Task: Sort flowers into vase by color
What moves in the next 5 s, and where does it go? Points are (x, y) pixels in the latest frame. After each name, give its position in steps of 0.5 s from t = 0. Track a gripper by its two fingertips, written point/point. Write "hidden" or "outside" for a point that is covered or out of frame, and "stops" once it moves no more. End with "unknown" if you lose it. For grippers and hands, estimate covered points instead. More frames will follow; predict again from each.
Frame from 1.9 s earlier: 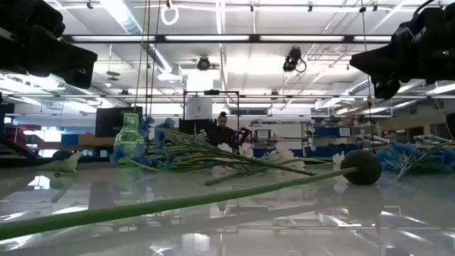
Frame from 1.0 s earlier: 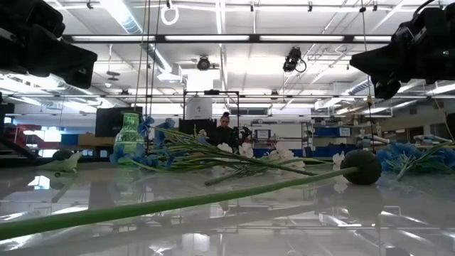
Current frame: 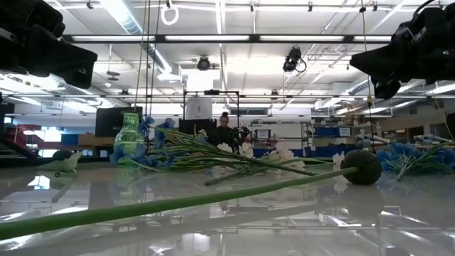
blue flower bunch: (417, 159) (417, 159) (417, 159) (417, 159) (417, 159) (417, 159) (417, 159) (417, 159) (416, 159) (416, 159) (397, 150)
robot's left gripper: (94, 59)/(92, 58) (100, 55)/(98, 55) (116, 50)/(116, 48) (116, 50)/(116, 47) (121, 53)/(121, 52) (109, 85)/(110, 84) (108, 96)/(108, 95) (106, 99)/(110, 94) (106, 102)/(112, 95) (105, 102)/(111, 96) (116, 98)/(122, 91)
robot's right gripper: (352, 59)/(350, 63) (352, 59)/(350, 63) (357, 32)/(354, 37) (357, 41)/(356, 46) (333, 52)/(332, 58) (295, 58)/(296, 64) (319, 107)/(325, 111) (379, 138)/(408, 143) (402, 172)/(450, 175) (398, 173)/(434, 177) (403, 170)/(405, 171)

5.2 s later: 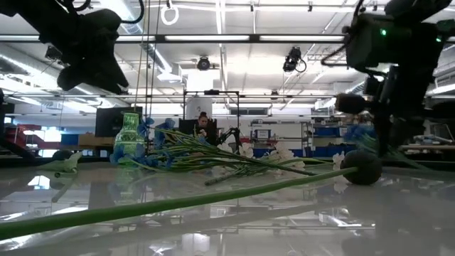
blue flower bunch: (385, 144) (309, 100) (258, 69) (214, 41) (174, 19) (162, 21) (162, 21) (152, 21) (133, 20) (135, 29) (136, 33)
robot's left gripper: (123, 93)/(128, 86) (133, 84)/(138, 76) (131, 87)/(137, 79) (137, 70)/(143, 63) (150, 17)/(153, 9) (165, 12)/outside (169, 6)/(169, 5) (158, 3)/(158, 2) (133, 26)/(134, 26) (136, 51)/(137, 51) (137, 59)/(138, 58)
robot's right gripper: (380, 157)/(384, 158) (311, 118)/(313, 119) (248, 46)/(249, 47) (199, 14)/(199, 16) outside outside outside outside outside outside/(260, 3) outside

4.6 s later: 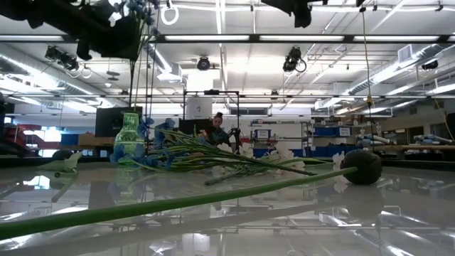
blue flower bunch: (136, 31) (137, 33) (137, 37) (136, 47) (134, 59) (131, 66) (129, 74) (128, 78) stops
robot's left gripper: (137, 56)/(137, 56) (138, 59)/(139, 58) (140, 58)/(141, 57) (137, 76)/(138, 76) (134, 95)/(135, 94) (128, 96)/(137, 92) (98, 87)/(112, 78) (75, 87)/(88, 79) (84, 116)/(103, 107) (51, 159)/(75, 154) (67, 176)/(90, 171)
robot's right gripper: outside/(261, 0) outside outside stops

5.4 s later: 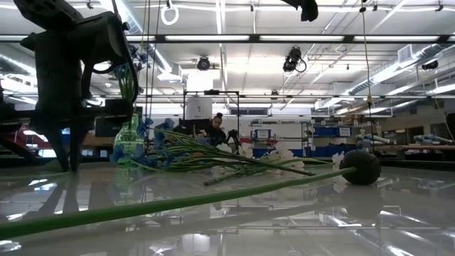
dark flower bud with leafy stem: (50, 167) (72, 156) (125, 124) (160, 87) (158, 51) (152, 45) (144, 58) (140, 69) (140, 82) (140, 89) (139, 89)
robot's left gripper: (64, 179)/(69, 178) (77, 164)/(78, 164) (115, 131)/(115, 131) (167, 94)/(167, 94) (167, 48)/(167, 48) (155, 43)/(155, 43) (144, 57)/(144, 57) (136, 67)/(138, 66) (130, 71)/(139, 67) (127, 51)/(135, 46) (164, 27)/(172, 15)

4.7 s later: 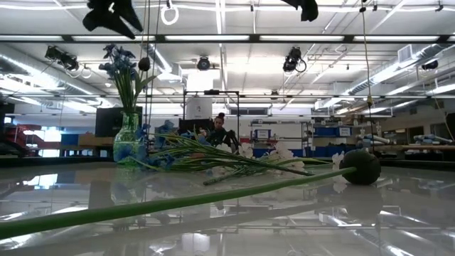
blue flower bunch: (182, 151) (182, 151) (182, 151) (182, 151) (182, 151) (184, 153) (179, 155) (176, 152) (191, 133) (219, 93) (214, 48)
robot's left gripper: (134, 39)/(142, 32) (181, 38)/(187, 26) (179, 104)/(188, 93) (196, 128)/(206, 121) (240, 146)/(250, 138) (221, 154)/(231, 148) (204, 172)/(214, 167) (211, 168)/(212, 167) (218, 131)/(219, 130) (247, 79)/(248, 79) (225, 56)/(226, 55)

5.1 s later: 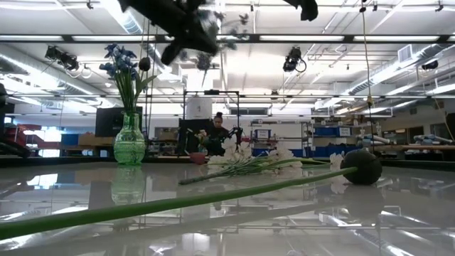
blue flower bunch: (211, 39) (176, 17) (152, 34) (148, 45) (144, 55) (143, 64) (141, 72) (140, 78) stops
robot's left gripper: (215, 51)/(216, 51) (174, 30)/(174, 30) (152, 51)/(153, 50) (149, 65)/(149, 65) (146, 72)/(147, 72) (137, 80)/(144, 80) (120, 83)/(128, 84) (106, 83)/(113, 82) (75, 88)/(86, 79) (74, 86)/(88, 77) (81, 91)/(101, 80)

